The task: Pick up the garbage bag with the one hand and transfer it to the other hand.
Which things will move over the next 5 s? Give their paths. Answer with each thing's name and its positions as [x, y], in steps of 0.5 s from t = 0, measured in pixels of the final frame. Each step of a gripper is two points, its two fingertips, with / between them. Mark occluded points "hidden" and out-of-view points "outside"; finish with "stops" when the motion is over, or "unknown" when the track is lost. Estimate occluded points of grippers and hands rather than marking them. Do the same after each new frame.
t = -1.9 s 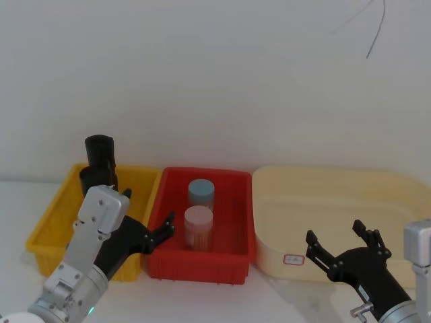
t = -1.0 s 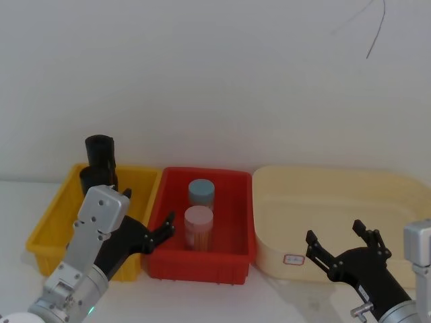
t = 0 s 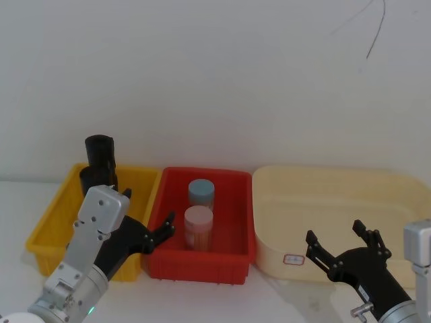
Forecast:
robot's left gripper: [133, 191]/[174, 215] [133, 191]/[174, 215] [133, 191]/[174, 215] [132, 184]/[174, 208] [124, 131]/[170, 157] [97, 103]/[151, 125] [67, 108]/[122, 130] [34, 123]/[88, 145] [45, 145]/[92, 166] [57, 156]/[98, 175] [61, 161]/[100, 179]
robot's right gripper: [309, 234]/[354, 222] [304, 227]/[347, 215] [279, 201]/[316, 187] [254, 175]/[285, 161] [237, 175]/[266, 159] [224, 179]/[253, 161] [218, 183]/[247, 165] [213, 193]/[242, 175] [209, 200]/[238, 182] stops

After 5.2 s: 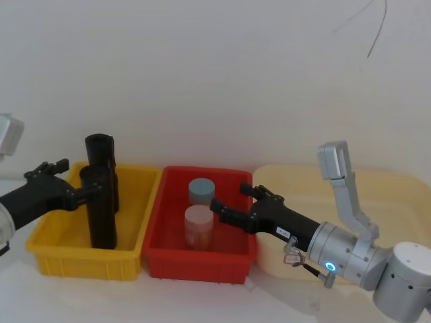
robot's left gripper: [69, 162]/[107, 181] [80, 163]/[115, 182] [87, 169]/[121, 187] [99, 174]/[132, 192] [106, 177]/[131, 190] [111, 180]/[127, 188] stops
robot's right gripper: [212, 202]/[240, 185] [217, 204]/[244, 188] [221, 208]/[249, 193] [220, 209]/[247, 195] [214, 210]/[241, 193] [198, 209]/[224, 186] [184, 215]/[208, 191] [180, 215]/[204, 192] [184, 221]/[209, 198] [185, 225]/[209, 202] [182, 228]/[206, 205]

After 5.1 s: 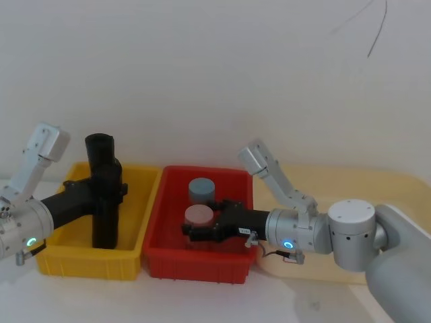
toothpick jar with pink lid: [199, 228] [199, 228] [199, 228] [199, 226] [203, 203] [206, 197] [208, 197] [209, 197] [227, 187] [262, 172] [313, 168]
robot's left gripper: [112, 180]/[126, 188] [112, 180]/[126, 188] [112, 180]/[126, 188] [109, 178]/[130, 190] [110, 179]/[129, 189] [107, 177]/[132, 191] [103, 175]/[135, 193] [108, 178]/[131, 190] [112, 180]/[126, 188] stops
robot's right gripper: [182, 228]/[206, 205] [185, 224]/[202, 208] [186, 223]/[201, 208] [186, 222]/[202, 207] [191, 193]/[208, 176] [195, 190]/[212, 172] [195, 193]/[211, 174] [196, 193]/[212, 175] [213, 180]/[230, 163] [249, 163]/[269, 148] [302, 158]/[325, 146]

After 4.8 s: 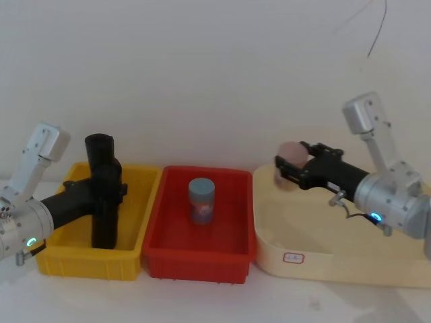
black garbage bag roll: [105, 207] [105, 207] [105, 206] [105, 205] [103, 175] [105, 142] [117, 135] [125, 149] [141, 146] [156, 143] [165, 144]
toothpick jar with pink lid: [290, 166] [348, 172] [360, 188] [373, 204] [377, 208] stops
robot's left gripper: [112, 180]/[126, 188] [112, 180]/[126, 188] [112, 180]/[126, 188] [112, 179]/[126, 187] [108, 149]/[124, 158] [112, 111]/[129, 122] [124, 103]/[138, 113] [125, 125]/[135, 132] [140, 120]/[148, 128] [159, 111]/[166, 120] [173, 116]/[180, 128]
robot's right gripper: [277, 159]/[299, 145] [335, 163]/[359, 152] [370, 177]/[410, 164] [382, 180]/[424, 169] [386, 181]/[427, 170] [373, 180]/[413, 167] [343, 175]/[379, 158] [309, 173]/[341, 149] [302, 171]/[334, 144] [293, 175]/[324, 143] [276, 183]/[306, 152]

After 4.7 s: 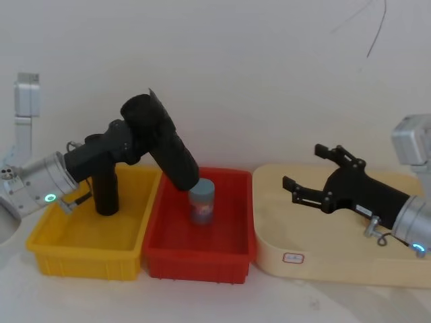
black garbage bag roll: [162, 142] [166, 145] [170, 147] [175, 148] [192, 148] [211, 149] [224, 151] [230, 151] stops
robot's left gripper: [167, 113]/[173, 123] [175, 118]/[182, 130] [177, 119]/[184, 131] [179, 119]/[186, 131] [200, 121]/[206, 133] [226, 122]/[231, 134] [238, 123]/[242, 135] [242, 123]/[246, 135] stops
robot's right gripper: [284, 180]/[315, 148] [273, 184]/[303, 153] [261, 189]/[289, 157] [241, 195]/[266, 161] [234, 196]/[259, 163] [238, 196]/[264, 165] [242, 196]/[268, 165] [235, 193]/[262, 162] [224, 189]/[251, 157] [210, 191]/[235, 157] [203, 187]/[225, 158]

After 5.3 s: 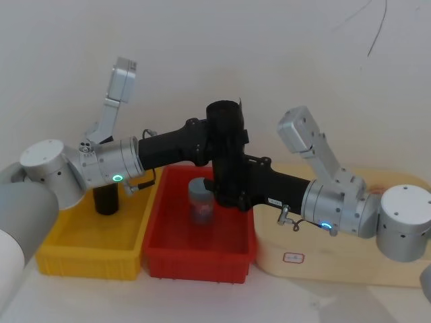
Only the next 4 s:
black garbage bag roll: [227, 153] [227, 153] [227, 153] [228, 153] [244, 145] [279, 144] [320, 158] [332, 197] [334, 207]
robot's left gripper: [244, 123]/[248, 136] [243, 123]/[248, 136] [243, 123]/[248, 136] [243, 119]/[250, 140] [240, 116]/[251, 145] stops
robot's right gripper: [204, 182]/[220, 161] [204, 181]/[218, 162] [204, 181]/[217, 162] [204, 180]/[217, 162] [216, 171]/[231, 153] [258, 156]/[275, 143] [301, 165]/[319, 155] [312, 177]/[344, 160] [316, 180]/[350, 162]

